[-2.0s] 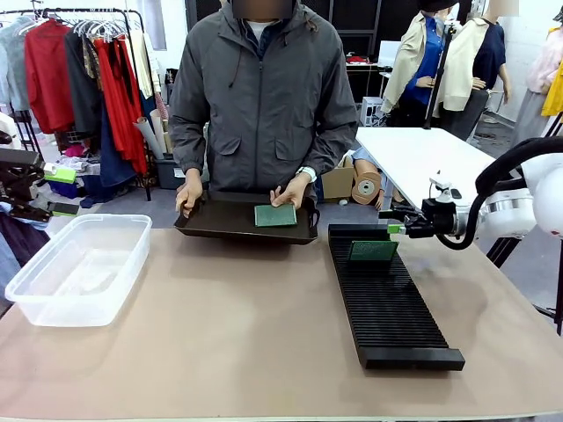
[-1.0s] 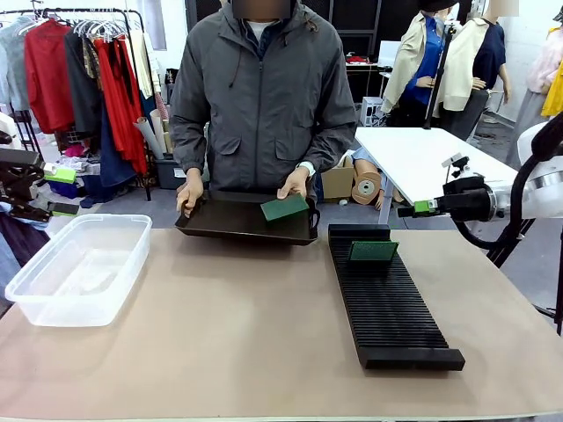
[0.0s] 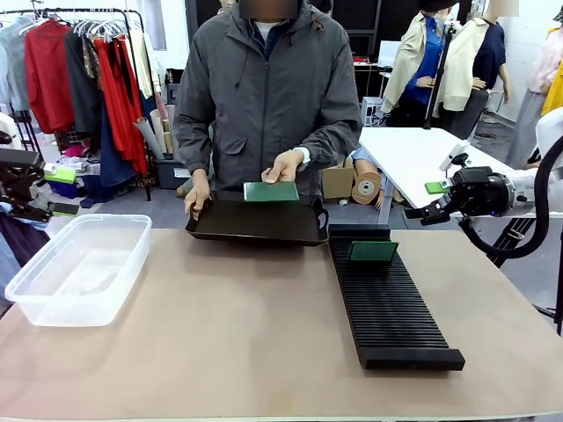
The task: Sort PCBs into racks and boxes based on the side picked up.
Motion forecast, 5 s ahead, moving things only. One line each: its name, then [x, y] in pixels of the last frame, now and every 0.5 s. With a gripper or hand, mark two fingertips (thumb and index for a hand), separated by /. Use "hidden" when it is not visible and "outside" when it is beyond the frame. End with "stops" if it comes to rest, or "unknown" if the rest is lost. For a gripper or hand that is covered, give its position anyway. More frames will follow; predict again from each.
green circuit board: [271, 191] [267, 194] [262, 197] [258, 200] [259, 203] [260, 206] [260, 210] stops
hand on the left: [197, 212]/[186, 213] [196, 214]/[185, 215] [194, 215]/[184, 218] [193, 217]/[182, 221] stops
hand on the right: [269, 182]/[264, 179] [265, 184]/[263, 183] [261, 185]/[263, 186] [257, 187]/[262, 190] [258, 191]/[260, 191] [259, 194]/[259, 193] [259, 198]/[256, 195] [258, 201]/[253, 199] stops
robot's right gripper: [408, 215]/[428, 188] [407, 216]/[428, 189] [407, 216]/[428, 189] [402, 216]/[423, 189] [375, 213]/[392, 184] [352, 207]/[363, 176] [328, 208]/[334, 177] [313, 209]/[316, 176] [303, 217]/[303, 186] [296, 222]/[299, 192] [286, 221]/[289, 192]

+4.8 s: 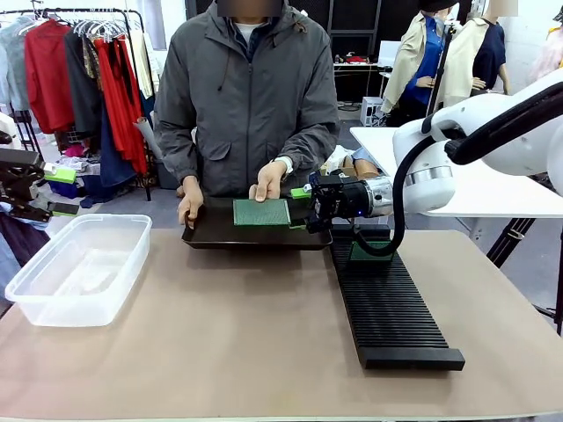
black tray: [256, 223] [256, 224] [257, 225] [258, 226] [258, 226] [258, 226] [258, 225] [255, 223] [249, 221] [241, 218] [238, 218]
hand on the left: [193, 220]/[181, 223] [193, 220]/[181, 223] [193, 221]/[181, 225] [193, 222]/[181, 225] [193, 222]/[182, 225] [194, 221]/[182, 224] [194, 220]/[183, 223] [191, 219]/[181, 222] [186, 217]/[175, 222] [178, 215]/[168, 219] [175, 215]/[164, 218]
hand on the right: [259, 200]/[252, 198] [259, 202]/[252, 199] [257, 202]/[249, 199] [256, 197]/[248, 194] [256, 197]/[247, 194] [256, 198]/[248, 195] [257, 199]/[248, 196] [279, 200]/[278, 205] [310, 209]/[318, 217] [301, 207]/[309, 217] [297, 207]/[307, 216]
robot's right gripper: [290, 222]/[293, 192] [280, 220]/[282, 191] [271, 214]/[273, 191] [269, 208]/[269, 200] [269, 204]/[269, 203] stops

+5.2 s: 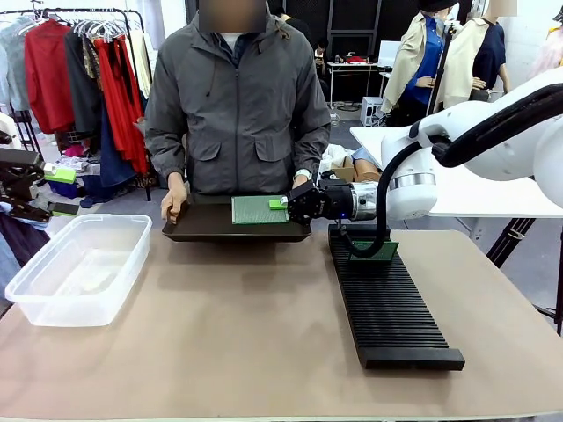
green circuit board: [260, 209] [285, 189] [328, 194] [369, 205] [377, 226] [386, 246] [394, 267] [391, 275] [389, 282] stops
black tray: [238, 218] [242, 217] [241, 217] [247, 214] [248, 214] [248, 214] [249, 214] [247, 215] stops
hand on the left: [174, 215]/[164, 218] [179, 213]/[169, 216] [179, 214]/[169, 217] [185, 206]/[176, 211] stops
hand on the right: [297, 207]/[307, 216] [309, 209]/[317, 214] [307, 211]/[316, 215] [317, 207]/[323, 212] [317, 208]/[323, 212] [317, 208]/[322, 212] [317, 208]/[322, 213] stops
robot's right gripper: [271, 204]/[272, 203] [296, 186]/[296, 185] [338, 189]/[338, 189] [378, 197]/[379, 197] [394, 226]/[395, 226] [399, 248]/[400, 248] [406, 264]/[407, 264] [402, 277]/[402, 277] stops

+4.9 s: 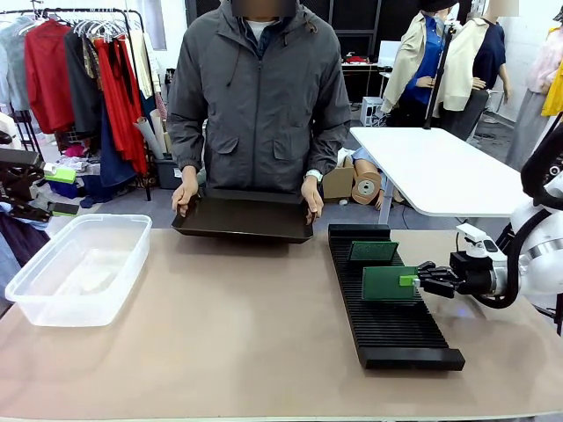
robot's right gripper: [401, 279]/[401, 280] [400, 280]/[401, 280] [401, 278]/[401, 279] [401, 278]/[402, 278] [400, 278]/[400, 279] [397, 280]/[397, 280] [397, 280]/[397, 281] [399, 272]/[402, 277] [400, 265]/[410, 278] [401, 264]/[414, 280] [401, 264]/[414, 280]

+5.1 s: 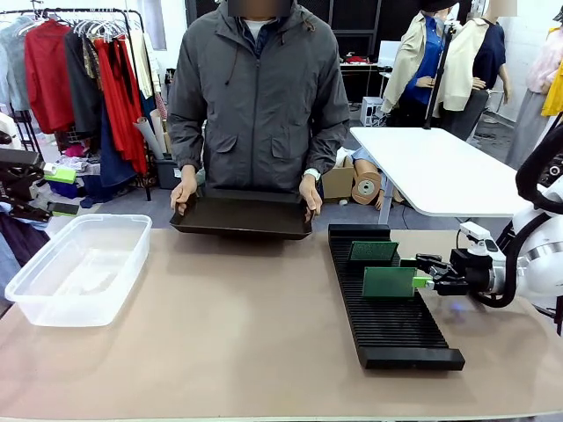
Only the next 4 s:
robot's right gripper: [401, 264]/[414, 280] [401, 264]/[414, 280] [401, 264]/[414, 280] [399, 249]/[413, 261] [399, 236]/[417, 238] [412, 231]/[428, 209] [422, 229]/[439, 190] stops

